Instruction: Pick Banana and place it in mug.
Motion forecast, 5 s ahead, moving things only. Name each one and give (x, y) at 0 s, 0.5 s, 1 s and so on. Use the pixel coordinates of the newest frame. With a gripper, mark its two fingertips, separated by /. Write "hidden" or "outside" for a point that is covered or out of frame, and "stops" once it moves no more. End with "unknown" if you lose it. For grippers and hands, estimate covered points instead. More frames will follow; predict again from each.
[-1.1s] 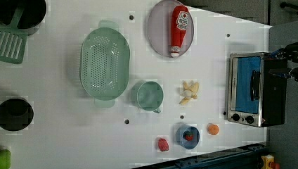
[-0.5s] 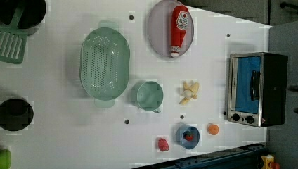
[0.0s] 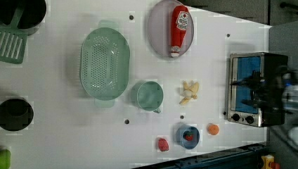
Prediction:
peeled toy banana: (189, 92) (189, 92) (189, 92) (188, 92) (190, 92) (227, 78) (221, 97) (197, 111) (165, 106) (161, 102) (148, 96)
black robot gripper: (230, 84)/(242, 101) (206, 82)/(216, 97) (190, 83)/(199, 97) (185, 88)/(192, 96) (188, 88)/(194, 95) (224, 73)/(232, 83) (217, 92)/(226, 103) (193, 105)/(201, 116) (164, 100)/(171, 111) (163, 97)/(169, 108) (156, 91)/(166, 110)

